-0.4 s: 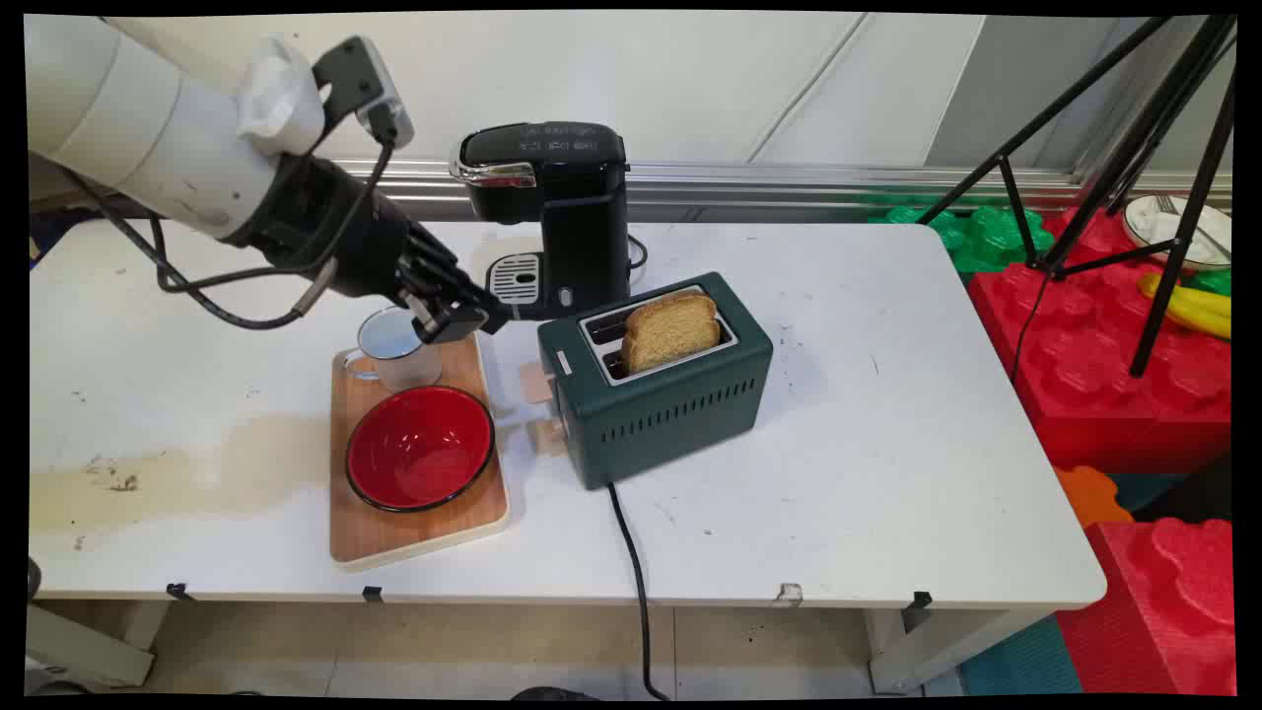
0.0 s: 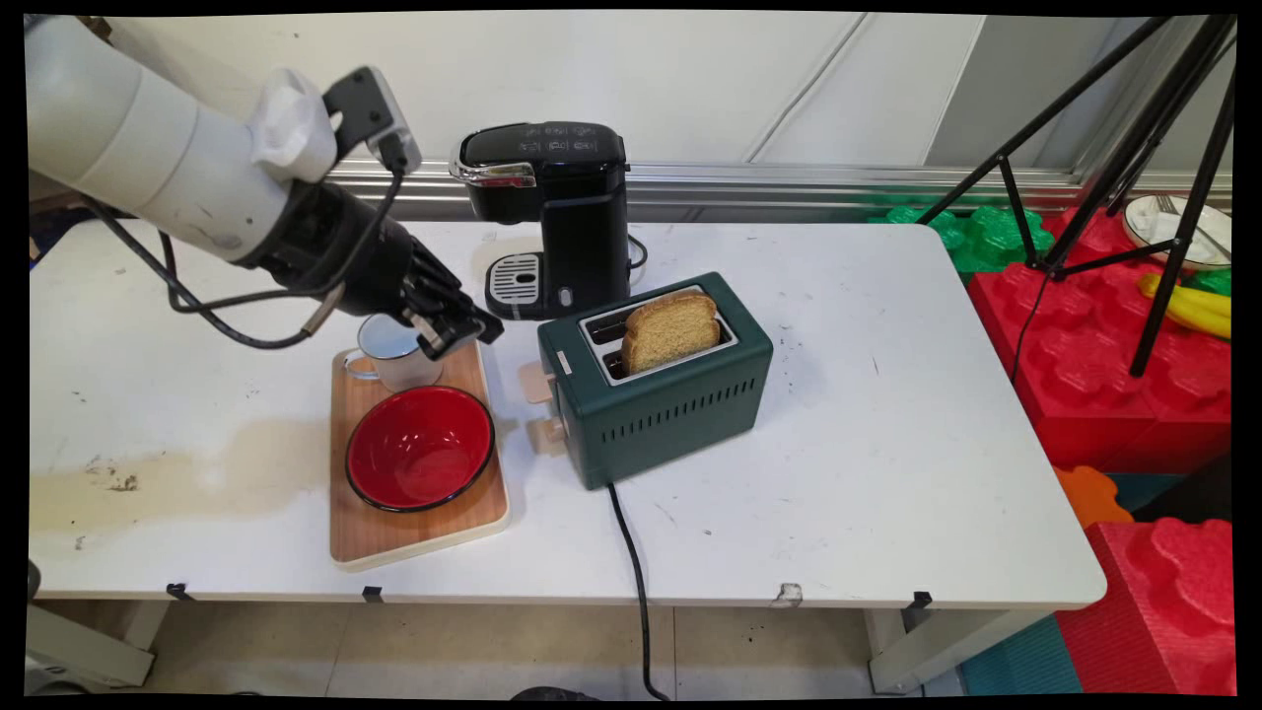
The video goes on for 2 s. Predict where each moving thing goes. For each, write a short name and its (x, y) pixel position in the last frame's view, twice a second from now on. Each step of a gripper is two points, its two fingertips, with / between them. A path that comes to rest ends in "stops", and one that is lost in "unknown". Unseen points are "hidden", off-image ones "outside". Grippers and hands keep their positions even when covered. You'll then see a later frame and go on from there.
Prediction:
black robot gripper: (499, 325)/(489, 339) (506, 352)/(496, 364) (524, 367)/(515, 379) (540, 375)/(531, 387) (540, 385)/(532, 396)

